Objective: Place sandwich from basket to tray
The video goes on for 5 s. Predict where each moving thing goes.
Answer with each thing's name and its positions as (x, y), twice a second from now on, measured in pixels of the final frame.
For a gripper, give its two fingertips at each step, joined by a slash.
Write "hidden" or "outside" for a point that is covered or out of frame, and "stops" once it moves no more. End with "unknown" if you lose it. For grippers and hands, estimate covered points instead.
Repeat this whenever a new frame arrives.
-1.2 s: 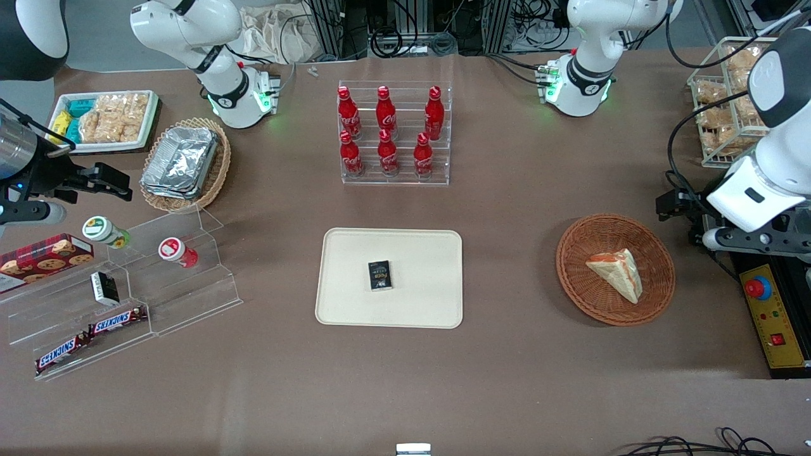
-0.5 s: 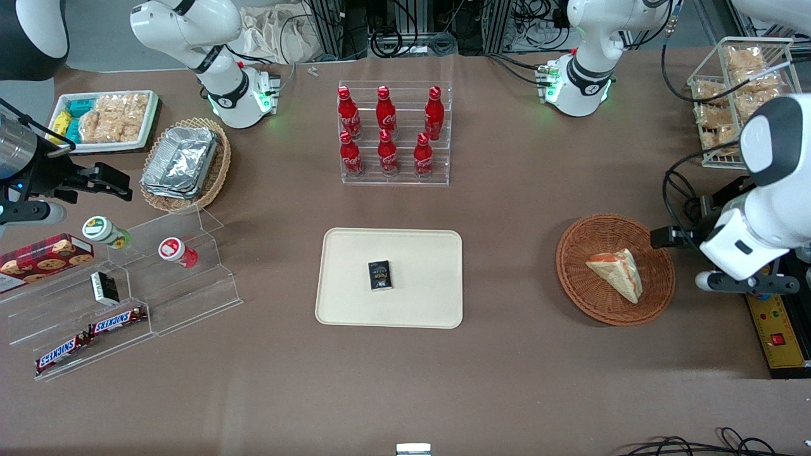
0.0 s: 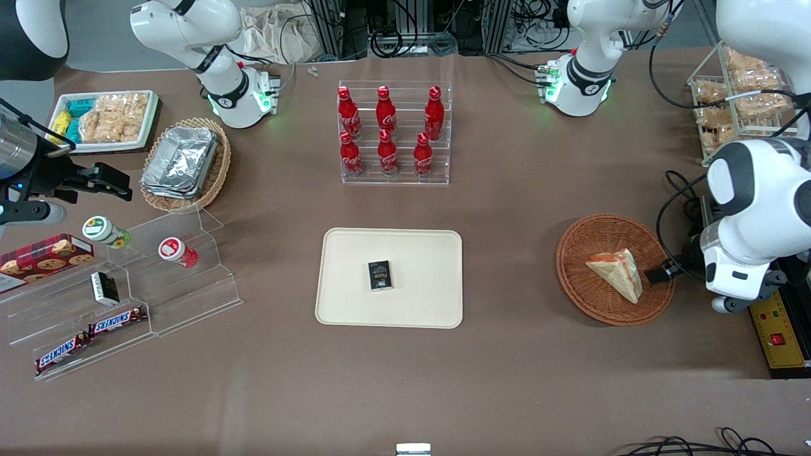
wrapped triangular sandwich: (617, 272) (617, 272) (617, 272) (617, 272) (616, 272) (616, 267) (596, 264) (506, 259) hidden hidden hidden
gripper: (654, 282)/(687, 262) (627, 302)/(645, 272) (614, 291)/(631, 263) (616, 291)/(632, 263) (618, 284)/(624, 274) (628, 282)/(628, 281) (607, 280)/(607, 280) (495, 278)/(495, 278) (436, 286)/(436, 286) (429, 288)/(440, 287) (435, 284)/(471, 278)

